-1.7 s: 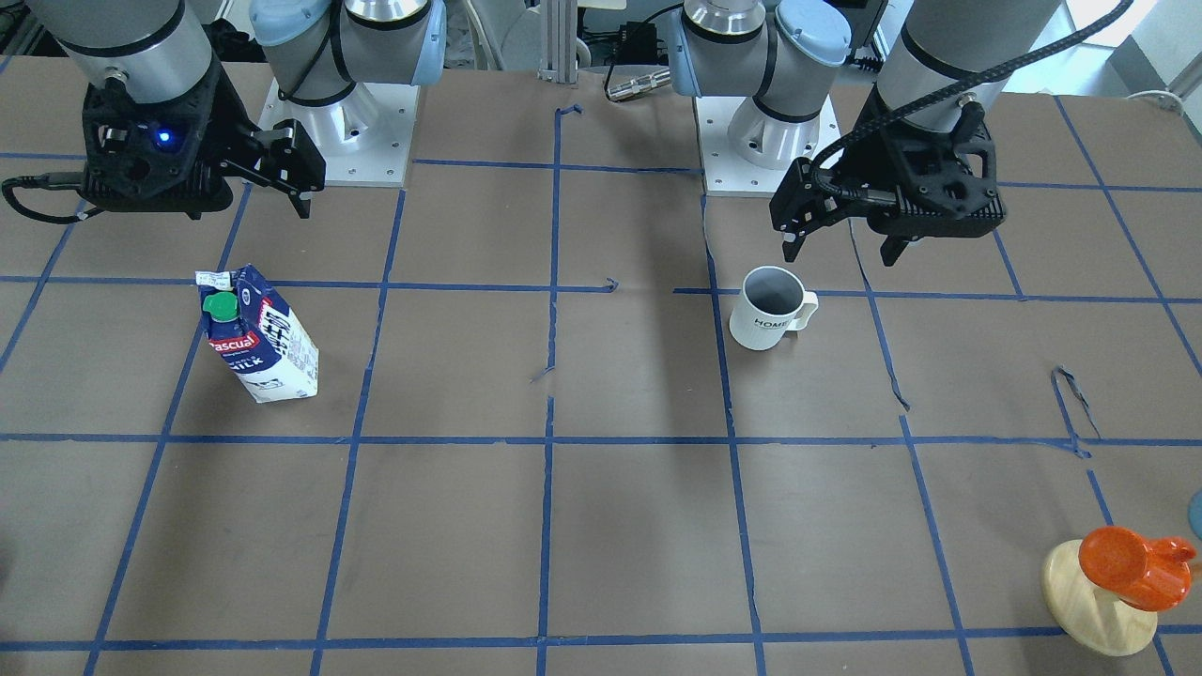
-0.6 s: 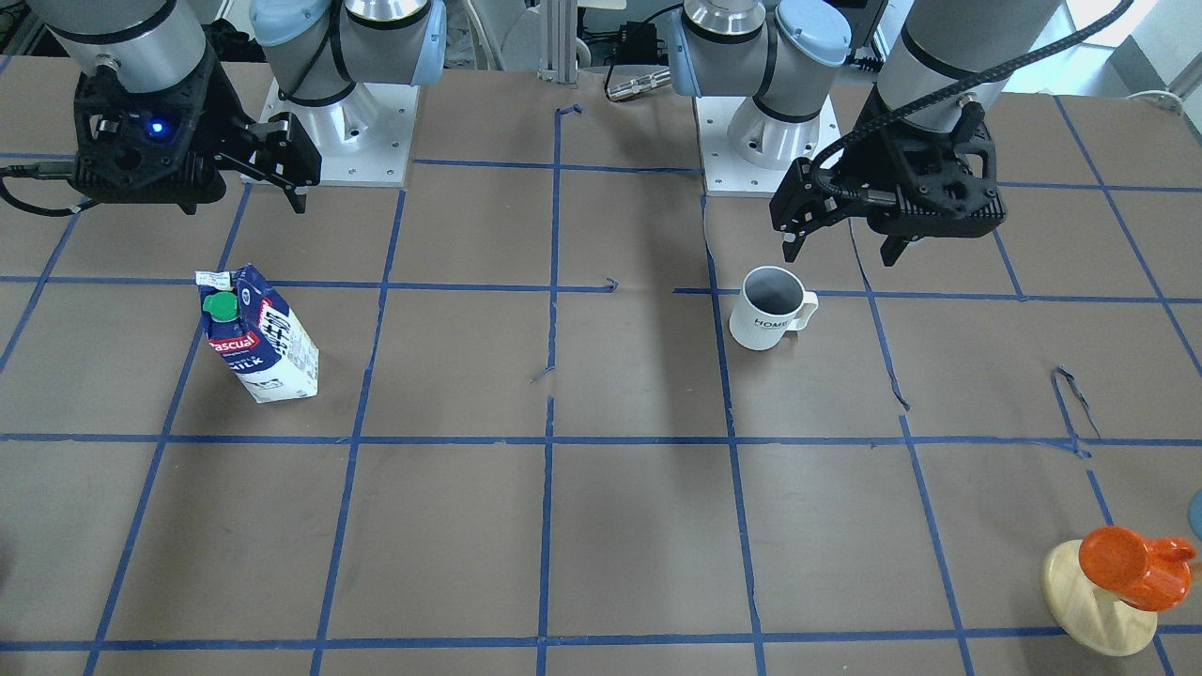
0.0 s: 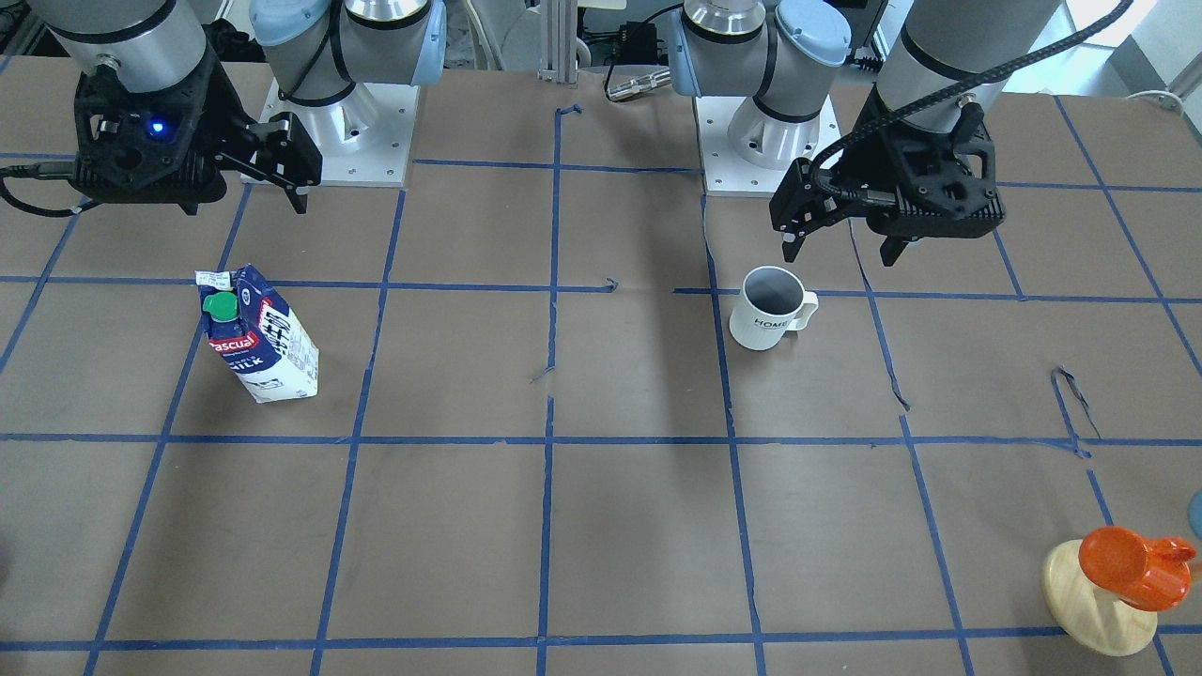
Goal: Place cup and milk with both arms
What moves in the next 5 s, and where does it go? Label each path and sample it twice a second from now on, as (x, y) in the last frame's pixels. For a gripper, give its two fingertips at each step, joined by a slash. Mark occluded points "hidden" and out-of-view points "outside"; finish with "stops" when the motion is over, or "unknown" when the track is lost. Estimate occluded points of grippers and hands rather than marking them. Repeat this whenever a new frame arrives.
robot's left gripper: (880, 259)/(791, 257) (880, 259)/(791, 257) (880, 259)/(791, 257) (880, 259)/(791, 257) (877, 260)/(788, 257) (848, 257)/(767, 255) (808, 287)/(738, 285) (783, 308)/(721, 306) (775, 311)/(724, 309) (780, 302)/(721, 304) (777, 291)/(721, 303)
robot's right gripper: (303, 206)/(203, 208) (310, 193)/(210, 197) (314, 190)/(214, 195) (307, 210)/(209, 214) (250, 250)/(153, 259) (239, 297)/(148, 307) (267, 312)/(185, 321) (275, 307)/(196, 315) (266, 303)/(195, 309) (265, 304)/(200, 309) (251, 308)/(219, 311)

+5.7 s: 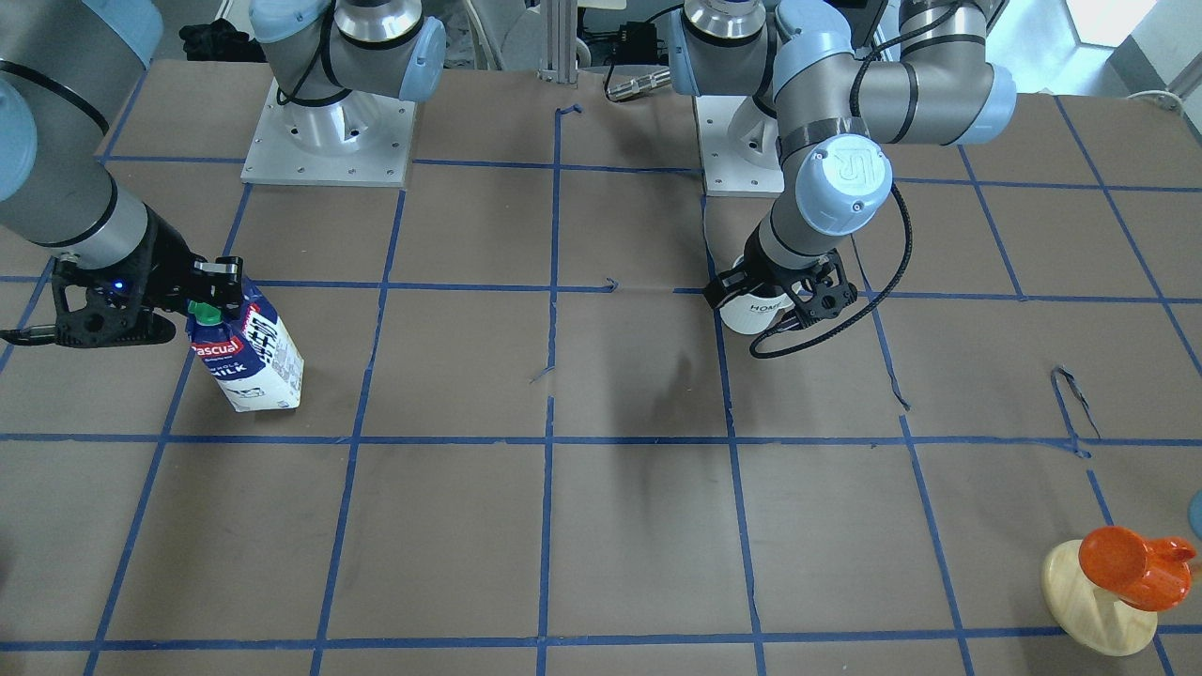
blue and white milk carton: (246, 346) (241, 348) (236, 350) (236, 355) (235, 359) (253, 359) (299, 345) (363, 319) (432, 289) (458, 273) (485, 257)
white mug: (759, 299) (761, 295) (739, 294) (656, 296) (573, 299) (550, 276) stops
robot's left gripper: (774, 272)/(720, 301) (763, 275)/(724, 298) (743, 293)/(741, 294) (685, 297)/(682, 298) (559, 297)/(557, 299) (524, 277)/(522, 279) (543, 268)/(523, 290) (609, 291)/(555, 330) (738, 282)/(660, 291) (858, 258)/(773, 251) (886, 249)/(798, 243)
robot's right gripper: (239, 312)/(206, 314) (237, 311)/(204, 314) (228, 315)/(194, 317) (232, 318)/(198, 318) (229, 323)/(194, 324) (243, 325)/(209, 327) (299, 310)/(266, 312) (370, 269)/(337, 270) (461, 238)/(430, 236) (495, 223)/(466, 220) (495, 221)/(467, 218)

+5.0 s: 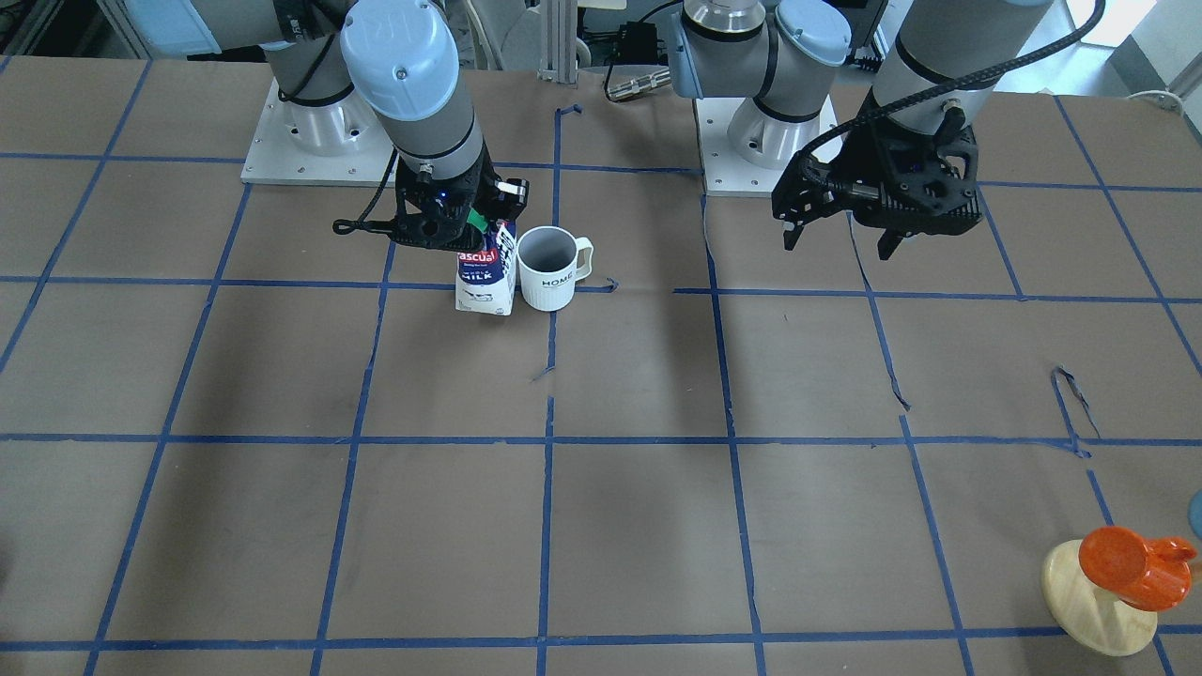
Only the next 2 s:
robot's left gripper: (886, 249)/(798, 243) (882, 228)/(790, 224) (847, 230)/(756, 221) (848, 231)/(758, 230) (850, 235)/(761, 235)
robot's right gripper: (495, 221)/(467, 218) (496, 220)/(466, 217) (506, 221)/(441, 215) (485, 227)/(405, 222) (403, 238)/(312, 243)

